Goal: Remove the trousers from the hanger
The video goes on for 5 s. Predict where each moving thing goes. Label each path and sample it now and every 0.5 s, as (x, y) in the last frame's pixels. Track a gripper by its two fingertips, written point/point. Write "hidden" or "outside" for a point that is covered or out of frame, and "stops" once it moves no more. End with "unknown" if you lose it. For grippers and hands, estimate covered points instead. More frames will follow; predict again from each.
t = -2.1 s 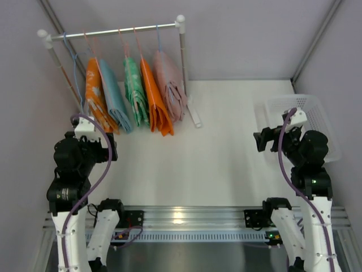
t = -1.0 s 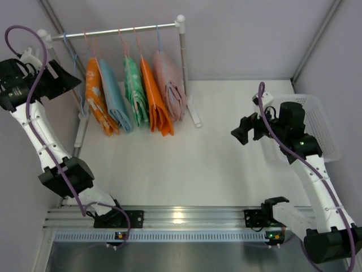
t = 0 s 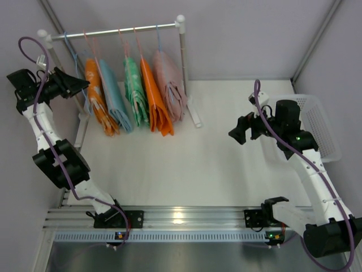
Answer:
orange trousers with white pattern: (100, 100) (100, 101) (100, 101) (96, 98) (90, 99) (99, 119) (127, 140) (127, 134) (134, 125) (136, 106) (167, 118)
blue wire hanger: (82, 74) (82, 74) (81, 74) (77, 70) (74, 75) (87, 99) (102, 110) (107, 105) (112, 94) (117, 75) (157, 84)
robot's left gripper: (88, 84)/(90, 82) (92, 80)/(92, 79) (93, 78)/(93, 78) (89, 71)/(89, 71) (84, 75)/(84, 75) (107, 107)/(107, 107) (115, 119)/(115, 119) (115, 115)/(115, 115) (125, 102)/(125, 102) (127, 75)/(127, 75) (157, 91)/(157, 91)
robot's right gripper: (229, 133)/(244, 122) (229, 133)/(244, 122) (229, 133)/(243, 122) (228, 133)/(243, 122) (229, 134)/(244, 122) (232, 139)/(248, 126) (233, 146)/(248, 133) (225, 136)/(240, 122) (220, 127)/(236, 113) (228, 121)/(246, 110) (238, 115)/(257, 108)

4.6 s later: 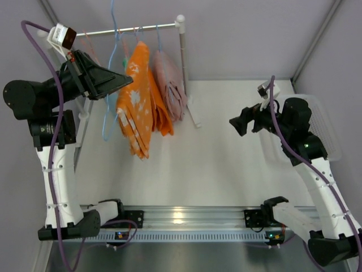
orange trousers with white pattern: (136, 101) (175, 122) (214, 127) (199, 114) (202, 111) (210, 112) (212, 109) (216, 107) (219, 106) (230, 106) (254, 95)
blue wire hanger: (118, 71) (166, 87) (209, 88) (209, 79) (212, 78) (216, 79) (217, 78) (218, 77) (213, 76) (214, 85) (209, 100)
robot's left gripper: (130, 77)/(130, 77) (167, 98)/(167, 98) (222, 100)/(222, 100) (222, 81)/(222, 81) (221, 81)/(221, 81) (230, 78)/(230, 78) (231, 78)/(231, 78) (231, 77)/(231, 77) (227, 78)/(227, 78) (218, 92)/(218, 92) (212, 109)/(212, 109)
robot's right gripper: (231, 120)/(249, 109) (239, 114)/(258, 107) (242, 116)/(262, 109) (239, 123)/(258, 114) (218, 125)/(234, 113) (211, 124)/(227, 110) (210, 119)/(227, 108) (220, 110)/(225, 108) (224, 102)/(225, 101) (234, 90)/(235, 89) (263, 74)/(264, 74)

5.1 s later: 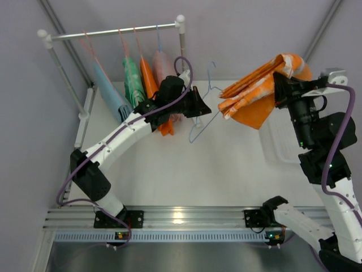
orange trousers with white pattern: (262, 91) (285, 109) (309, 128) (323, 138) (305, 132) stops
blue wire hanger: (207, 105) (206, 104) (205, 103) (205, 102) (201, 106) (191, 113) (136, 115) (94, 113) (81, 90) (71, 74) (68, 75)
robot's left gripper: (211, 111)/(211, 111) (209, 109)/(209, 109) (207, 108)/(207, 108) (207, 109)/(207, 109) (204, 113)/(204, 113) (192, 122)/(192, 122) (134, 112)/(134, 112) (107, 123)/(107, 123) (93, 97)/(93, 97) (79, 78)/(79, 78) (75, 80)/(75, 80)
robot's right gripper: (279, 71)/(280, 71) (329, 95)/(330, 96) (331, 124)/(333, 124) (314, 115)/(316, 115) (280, 104)/(303, 103) (281, 90)/(307, 85) (273, 102)/(298, 94) (267, 100)/(290, 92) (265, 100)/(288, 93) (261, 107)/(282, 99) (258, 110)/(279, 102)

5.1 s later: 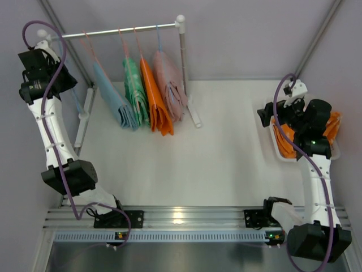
light blue trousers: (115, 99) (115, 99) (115, 99) (115, 99) (115, 99) (115, 99) (116, 99) (119, 102) (118, 100) (119, 110) (129, 137)
pink wire hanger: (101, 68) (101, 68) (101, 68) (101, 68) (101, 68) (101, 68) (101, 68) (103, 70) (102, 67) (103, 77) (114, 104)
robot's left gripper: (75, 81)/(75, 81) (70, 91)/(79, 86) (58, 90)/(79, 82) (80, 87)/(95, 83) (102, 85)/(111, 82) (110, 82)/(116, 79) (116, 76)/(118, 75) (118, 74)/(118, 74) (117, 69)/(117, 69) (117, 79)/(117, 79) (130, 118)/(130, 118)
robot's right gripper: (258, 110)/(279, 102) (258, 110)/(279, 102) (259, 112)/(281, 103) (257, 115)/(278, 107) (257, 116)/(277, 108) (256, 118)/(276, 111) (255, 121)/(274, 114) (254, 121)/(274, 114) stops

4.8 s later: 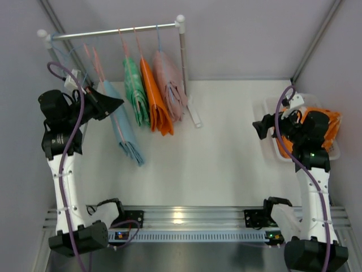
light blue trousers: (122, 125) (136, 152) (143, 169) (141, 168) (144, 164) (166, 161) (201, 143) (196, 133) (213, 128) stops
pink wire hanger: (106, 92) (122, 117) (130, 135) (130, 134) (141, 129) (168, 121) (202, 102) (206, 88) (210, 84) (212, 83) (214, 82)
robot's left gripper: (122, 100)/(122, 100) (137, 133)/(137, 133) (143, 158)/(143, 158) (142, 146)/(142, 146) (145, 154)/(145, 154) (157, 161)/(157, 161) (203, 123)/(203, 123) (216, 101)/(216, 101) (220, 96)/(220, 96) (223, 92)/(224, 92) (227, 92)/(227, 91)
robot's right gripper: (254, 123)/(273, 114) (254, 126)/(274, 117) (254, 129)/(274, 120) (253, 130)/(273, 122) (252, 132)/(271, 124) (251, 132)/(271, 125) (251, 131)/(271, 124) (242, 138)/(259, 126) (219, 150)/(231, 129) (218, 139)/(229, 126) (216, 133)/(229, 120)

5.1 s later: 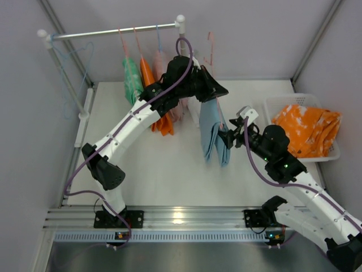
light blue trousers: (214, 126) (219, 128) (221, 126) (241, 117) (284, 113) (309, 125) (308, 129) (298, 127) stops
pink wire hanger: (214, 82) (214, 91) (214, 97) (216, 99) (213, 109) (212, 106) (211, 102) (206, 94) (174, 100) (128, 110) (111, 101)
robot's left gripper: (227, 91)/(227, 91) (227, 98)/(228, 98) (224, 108)/(224, 108) (221, 117)/(221, 117) (213, 132)/(214, 132) (214, 119)/(214, 119) (213, 117)/(213, 117) (206, 114)/(206, 114) (177, 125)/(177, 125) (134, 134)/(134, 134) (123, 113)/(123, 113)
robot's right gripper: (218, 130)/(229, 120) (226, 124)/(227, 123) (230, 113)/(232, 112) (261, 89)/(263, 89) (316, 68)/(318, 68) (332, 94)/(334, 94) (331, 101)/(332, 101) (298, 92)/(309, 92) (284, 85)/(309, 84) (272, 85)/(299, 78) (260, 95)/(284, 87)

